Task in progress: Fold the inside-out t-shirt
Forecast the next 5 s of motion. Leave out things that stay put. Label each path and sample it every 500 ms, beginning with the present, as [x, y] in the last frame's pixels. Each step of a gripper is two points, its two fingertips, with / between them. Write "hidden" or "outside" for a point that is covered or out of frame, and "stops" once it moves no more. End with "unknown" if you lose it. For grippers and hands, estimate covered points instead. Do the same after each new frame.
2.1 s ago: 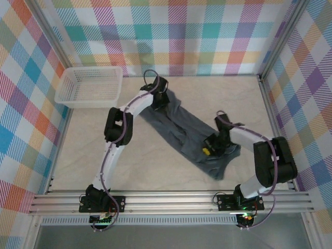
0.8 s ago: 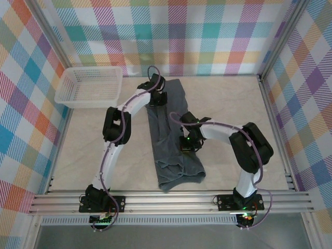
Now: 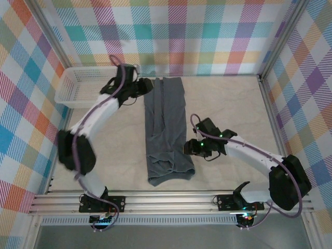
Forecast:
dark gray t-shirt: [168, 131] [168, 131] [168, 130] [168, 131] [168, 130] [168, 123] [169, 116] [169, 110] [169, 110] [174, 129] [178, 148]
robot's left gripper: [147, 88]/[151, 86] [140, 143]/[145, 141] [142, 177]/[147, 173] [151, 172]/[156, 169] [156, 171]/[156, 171] [156, 180]/[157, 180] [149, 119]/[149, 119] [144, 97]/[150, 93] [142, 122]/[149, 118] [149, 130]/[150, 130] [150, 161]/[156, 159]
robot's right gripper: [185, 152]/[193, 153] [188, 168]/[188, 168] [189, 168]/[189, 168] [189, 168]/[189, 169] [190, 169]/[191, 169] [198, 180]/[198, 180] [191, 114]/[191, 114] [184, 83]/[194, 89] [191, 122]/[200, 128] [188, 130]/[188, 130] [197, 160]/[206, 165]

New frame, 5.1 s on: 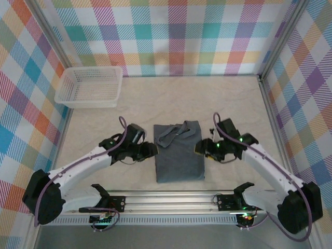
robot's left gripper: [151, 155]/[156, 152] [159, 143]/[162, 142] [156, 124]/[159, 121] [144, 122]/[151, 117] [149, 132]/[158, 128] [157, 129]/[158, 128] stops
robot's right gripper: [196, 151]/[205, 156] [187, 129]/[194, 132] [189, 119]/[196, 123] [196, 119]/[206, 123] [195, 125]/[201, 128] [195, 125]/[201, 128] [197, 122]/[207, 127] [194, 125]/[202, 130] [196, 126]/[200, 129] [190, 124]/[193, 126] [191, 125]/[191, 125]

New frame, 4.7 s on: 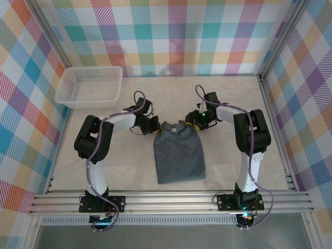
dark gray t-shirt: [179, 153] [179, 151] [176, 145] [174, 146] [172, 146] [174, 139] [174, 138] [174, 139] [177, 139] [188, 139] [228, 131]
robot's left gripper: [159, 129]/[159, 129] [156, 125]/[156, 125] [153, 119]/[154, 119] [143, 84]/[143, 84] [143, 144]/[143, 144] [148, 125]/[148, 125] [150, 129]/[150, 129] [146, 120]/[150, 118] [149, 135]/[154, 134] [163, 144]/[168, 142] [207, 129]/[215, 127]
robot's right gripper: [186, 123]/[192, 126] [193, 123]/[193, 123] [196, 119]/[196, 119] [201, 80]/[201, 80] [199, 142]/[199, 142] [199, 129]/[200, 129] [197, 131]/[198, 132] [201, 119]/[208, 123] [192, 143]/[200, 146] [202, 141]/[209, 150] [224, 143]/[227, 156]

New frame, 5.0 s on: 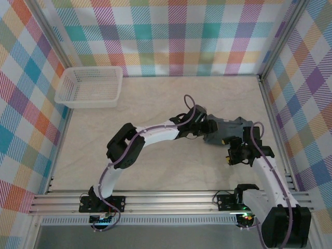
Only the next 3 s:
dark gray t-shirt: [228, 131] [229, 130] [230, 99] [227, 83] stops
robot's left gripper: [207, 129]/[215, 127] [166, 123]/[175, 122] [151, 131]/[160, 130] [145, 131]/[157, 128] [121, 124]/[139, 120] [102, 131]/[122, 130] [105, 129]/[122, 128]
robot's right gripper: [223, 143]/[226, 156] [226, 136]/[227, 143] [231, 104]/[233, 109] [230, 86]/[231, 91] [224, 98]/[229, 107] [226, 132]/[242, 137] [219, 122]/[236, 123]

